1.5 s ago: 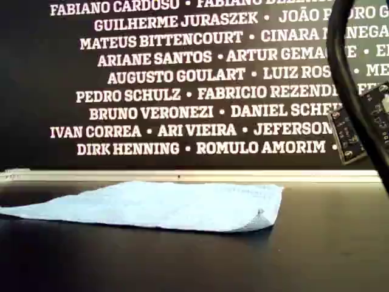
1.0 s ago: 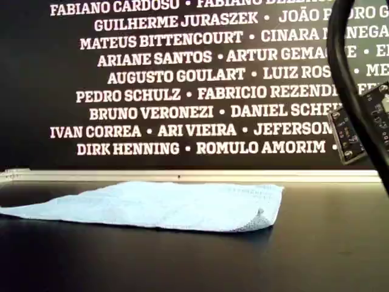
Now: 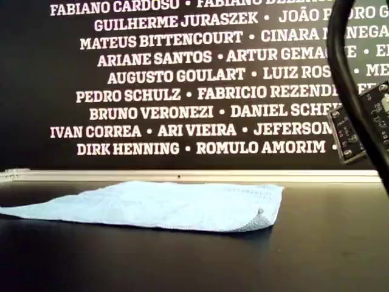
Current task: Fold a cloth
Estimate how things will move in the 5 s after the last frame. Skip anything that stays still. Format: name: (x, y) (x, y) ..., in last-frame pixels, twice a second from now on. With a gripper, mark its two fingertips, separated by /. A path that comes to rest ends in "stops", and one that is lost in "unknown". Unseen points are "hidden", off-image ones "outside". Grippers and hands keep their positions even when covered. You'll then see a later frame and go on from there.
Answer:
right gripper: outside outside outside outside (370, 172)/(367, 159) (336, 157)/(328, 123) (318, 163)/(314, 127) (275, 223)/(267, 194) (269, 237)/(257, 210) (259, 234)/(247, 207) (249, 231)/(237, 205)

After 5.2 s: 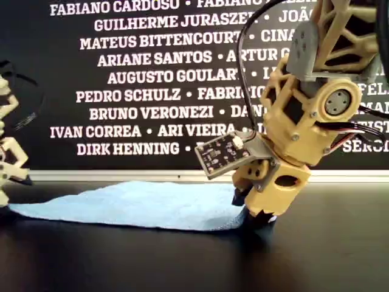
light blue cloth: (159, 206) (160, 206) (161, 206) (157, 208) (147, 210) (145, 209) (150, 195) (155, 183) (157, 189) (158, 189) (159, 193)
left gripper: (13, 214)/(32, 184) (26, 213)/(38, 195) (38, 213)/(44, 206) (26, 217)/(29, 212) (0, 223)/(2, 218) outside outside (59, 172)/(63, 169) (79, 177)/(83, 174) (81, 179)/(87, 174) (82, 181)/(91, 167)
right gripper: (245, 230)/(233, 204) (245, 230)/(237, 213) (244, 229)/(241, 222) (249, 232)/(246, 226) (268, 231)/(265, 225) (283, 222)/(281, 217) (273, 186)/(270, 181) (260, 153)/(257, 150) (254, 168)/(251, 165) (254, 172)/(250, 167) (258, 173)/(250, 160)

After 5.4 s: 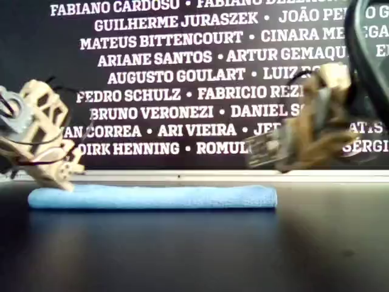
left gripper: (73, 192)/(86, 173) outside outside outside outside outside (10, 216)/(33, 185) (34, 213)/(55, 180) (47, 211)/(65, 177) (52, 210)/(70, 176) (52, 210)/(62, 195)
right gripper: (279, 172)/(270, 158) (335, 47)/(329, 31) outside outside outside (355, 135)/(344, 115) (302, 182)/(295, 160) (275, 202)/(268, 180) (264, 207)/(256, 183) (259, 209)/(252, 185) (259, 209)/(254, 198)

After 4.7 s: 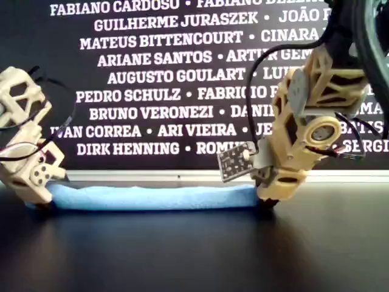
light blue cloth: (150, 198) (151, 198) (151, 200) (152, 198) (155, 196) (155, 203) (154, 213) (153, 220) stops
left gripper: (52, 210)/(69, 182) (52, 209)/(58, 203) (52, 210)/(57, 204) (39, 198)/(44, 192) (26, 193)/(31, 188) outside outside outside outside outside outside
right gripper: (259, 209)/(252, 190) (259, 209)/(256, 203) (262, 210)/(259, 205) (276, 200)/(273, 194) (287, 182)/(284, 177) (294, 177)/(289, 165) (300, 176)/(293, 155) (312, 172)/(303, 143) (343, 150)/(332, 122) (343, 171)/(330, 138) (329, 243)/(312, 204)

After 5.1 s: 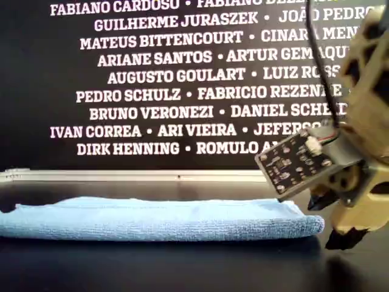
light blue cloth: (153, 220) (153, 220) (153, 220) (153, 221) (154, 212) (134, 207) (110, 206) (86, 209) (78, 214) stops
right gripper: (326, 248)/(308, 209) (315, 242)/(298, 207) (315, 242)/(304, 219) (315, 242)/(311, 231) (302, 185)/(298, 178) (210, 150)/(206, 145) (105, 144)/(102, 139) (31, 160)/(29, 154) (27, 168)/(17, 153) (207, 110)/(196, 91) outside

